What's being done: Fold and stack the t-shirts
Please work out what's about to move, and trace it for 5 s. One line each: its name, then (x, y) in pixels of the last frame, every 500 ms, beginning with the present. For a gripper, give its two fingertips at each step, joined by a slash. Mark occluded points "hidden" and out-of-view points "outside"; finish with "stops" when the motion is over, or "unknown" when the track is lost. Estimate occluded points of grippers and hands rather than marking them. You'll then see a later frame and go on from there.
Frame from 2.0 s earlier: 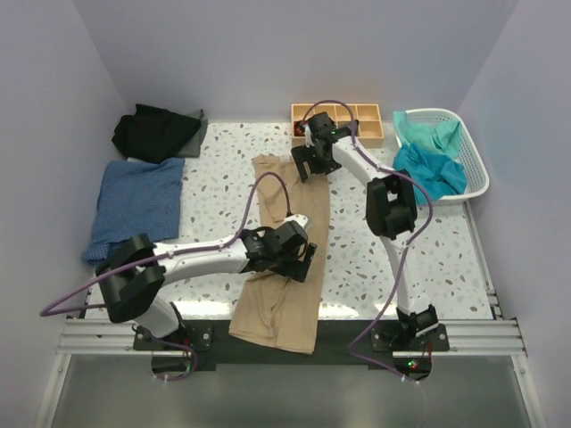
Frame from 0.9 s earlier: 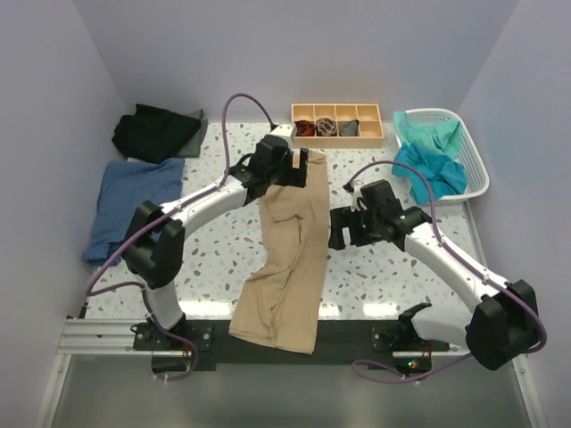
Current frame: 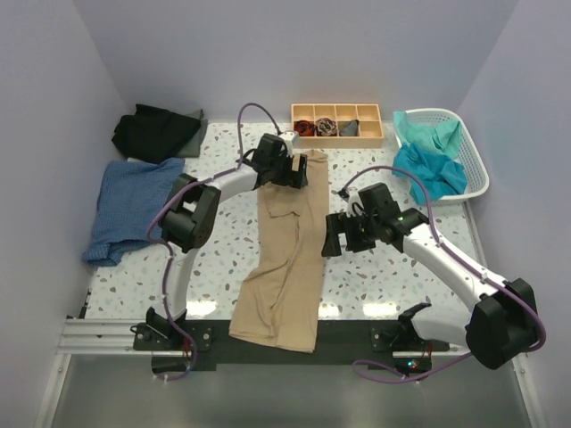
tan t-shirt: (287, 253) (279, 240) (279, 240) (279, 240) (281, 239) (285, 241) (289, 243) stops
robot's left gripper: (283, 178)/(306, 183) (279, 163)/(302, 170) (255, 165)/(282, 172) (223, 223)/(253, 224) (221, 225)/(250, 226) (224, 229)/(253, 230) (227, 231)/(255, 232) (229, 232)/(257, 234) (230, 233)/(259, 235) (230, 234)/(259, 237) (241, 239)/(266, 245)
robot's right gripper: (322, 253)/(345, 249) (310, 266)/(331, 260) (296, 282)/(315, 274) (271, 318)/(289, 306) (254, 323)/(268, 312) (277, 317)/(297, 306) (306, 317)/(328, 306) (295, 310)/(319, 296) (285, 322)/(300, 313) (287, 327)/(299, 318) (286, 310)/(307, 296)

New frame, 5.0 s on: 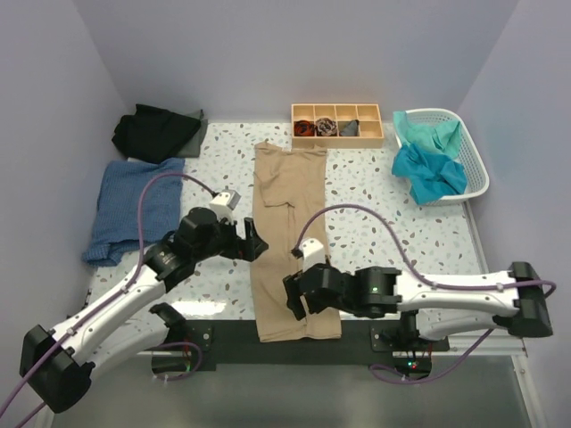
tan t-shirt: (292, 243) (292, 243) (292, 243) (292, 243) (293, 240) (290, 226) stops
robot's left gripper: (242, 240)/(267, 246) (262, 285)/(286, 297) (259, 243)/(288, 249) (266, 217)/(293, 222) (268, 205)/(294, 208) (270, 185)/(295, 188) (255, 181)/(282, 186) (252, 259)/(279, 267) (248, 288)/(275, 295) (248, 290)/(275, 298) (264, 282)/(290, 291)
robot's right gripper: (288, 304)/(310, 290) (332, 256)/(360, 250) (310, 242)/(335, 234) (302, 211)/(325, 204) (304, 206)/(327, 200) (303, 188)/(325, 184) (313, 177)/(340, 171) (315, 245)/(333, 239) (302, 274)/(318, 268) (302, 288)/(318, 283) (298, 287)/(314, 283)

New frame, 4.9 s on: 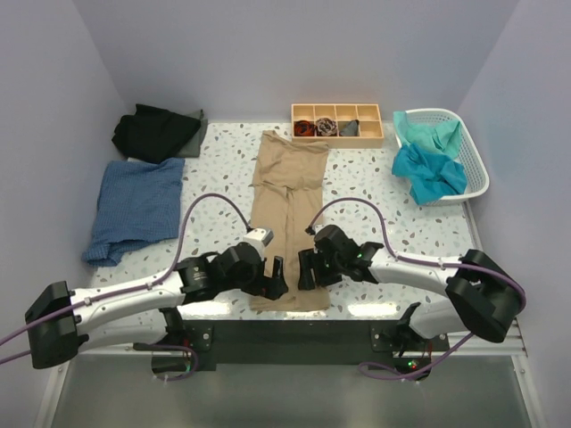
tan t-shirt: (289, 225) (289, 225) (289, 225) (289, 226) (289, 227) (289, 227) (289, 228) (290, 229) (290, 229) (290, 225) (289, 212)
robot's left gripper: (261, 280)/(287, 289) (260, 295)/(286, 304) (258, 298)/(283, 307) (255, 306)/(280, 317) (252, 293)/(279, 302) (243, 307)/(271, 313) (257, 311)/(273, 314) (261, 315)/(265, 316) (256, 313)/(257, 313) (263, 300)/(265, 301) (261, 263)/(264, 263)
robot's right gripper: (299, 288)/(315, 283) (299, 286)/(316, 282) (303, 285)/(320, 281) (302, 285)/(320, 281) (317, 287)/(337, 282) (331, 306)/(351, 303) (324, 302)/(335, 301) (330, 304)/(331, 303) (329, 304)/(329, 304) (326, 292)/(326, 292) (316, 258)/(316, 258)

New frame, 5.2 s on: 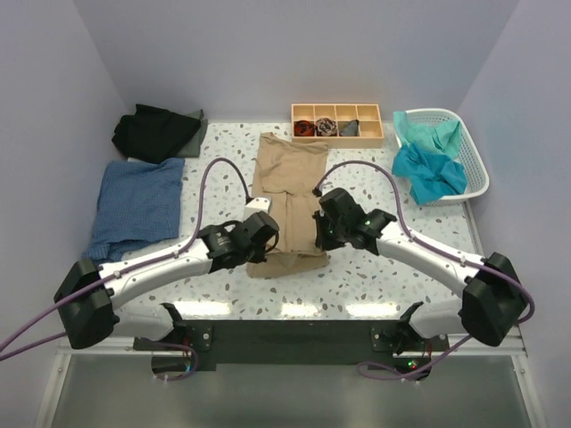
robot's left gripper: (257, 250)/(260, 250) (257, 217)/(260, 217) (243, 204)/(261, 207) (247, 219)/(266, 223) (251, 226)/(263, 229) (255, 229)/(259, 229) (257, 217)/(259, 217) (253, 214)/(254, 214) (254, 214)/(255, 215) (252, 213)/(253, 213) (241, 206)/(263, 211)
robot's right gripper: (318, 243)/(318, 243) (312, 220)/(312, 220) (305, 213)/(320, 209) (307, 204)/(328, 199) (311, 210)/(332, 205) (312, 212)/(333, 207) (314, 220)/(334, 216) (311, 223)/(329, 219) (310, 222)/(318, 220) (319, 220)/(319, 220) (318, 224)/(335, 220)

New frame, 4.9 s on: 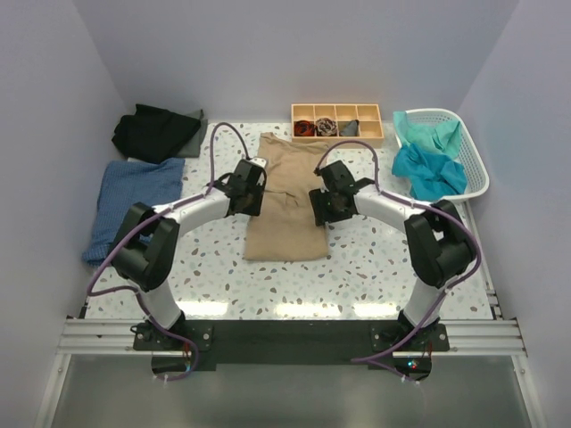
tan t-shirt: (288, 200) (288, 200) (288, 200) (288, 200) (288, 200) (288, 200) (288, 201) (294, 211) (296, 216) (298, 218) (298, 209)
robot's left gripper: (248, 207)/(257, 209) (243, 200)/(271, 206) (259, 219)/(284, 224) (247, 210)/(274, 215) (228, 238)/(256, 240) (233, 246)/(259, 246) (256, 254)/(258, 254) (255, 265)/(255, 265) (259, 295)/(259, 295) (268, 250)/(268, 250) (267, 199)/(267, 199)
robot's right gripper: (317, 223)/(333, 220) (313, 217)/(330, 213) (301, 223)/(316, 220) (305, 212)/(324, 207) (323, 243)/(347, 242) (310, 246)/(331, 249) (312, 251)/(317, 252) (322, 263)/(322, 264) (334, 287)/(334, 287) (335, 251)/(336, 251) (324, 207)/(325, 207)

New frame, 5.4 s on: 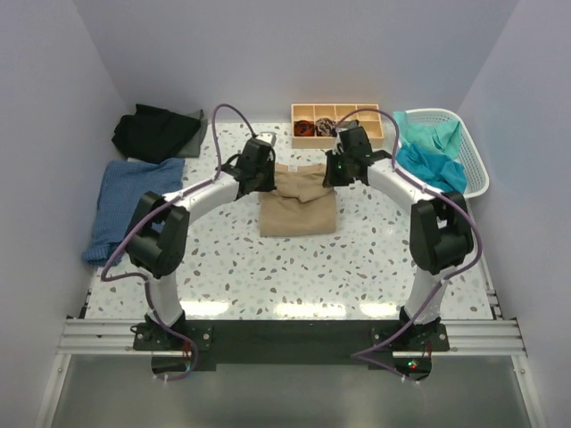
tan t-shirt: (298, 201) (298, 200) (298, 200) (298, 200) (298, 200) (298, 200) (298, 198) (297, 193) stops
robot's left gripper: (272, 184)/(272, 184) (247, 154)/(275, 154) (270, 191)/(294, 195) (280, 178)/(304, 180) (271, 145)/(294, 147) (269, 160)/(293, 165) (279, 182)/(301, 185) (272, 165)/(294, 167) (268, 164)/(291, 167) (257, 156)/(281, 159) (245, 192)/(270, 194)
robot's right gripper: (324, 184)/(326, 184) (325, 164)/(339, 164) (308, 189)/(320, 187) (306, 186)/(317, 186) (305, 158)/(316, 157) (314, 165)/(326, 165) (312, 182)/(323, 182) (310, 169)/(321, 169) (322, 164)/(334, 165) (330, 157)/(346, 159) (326, 183)/(343, 186)

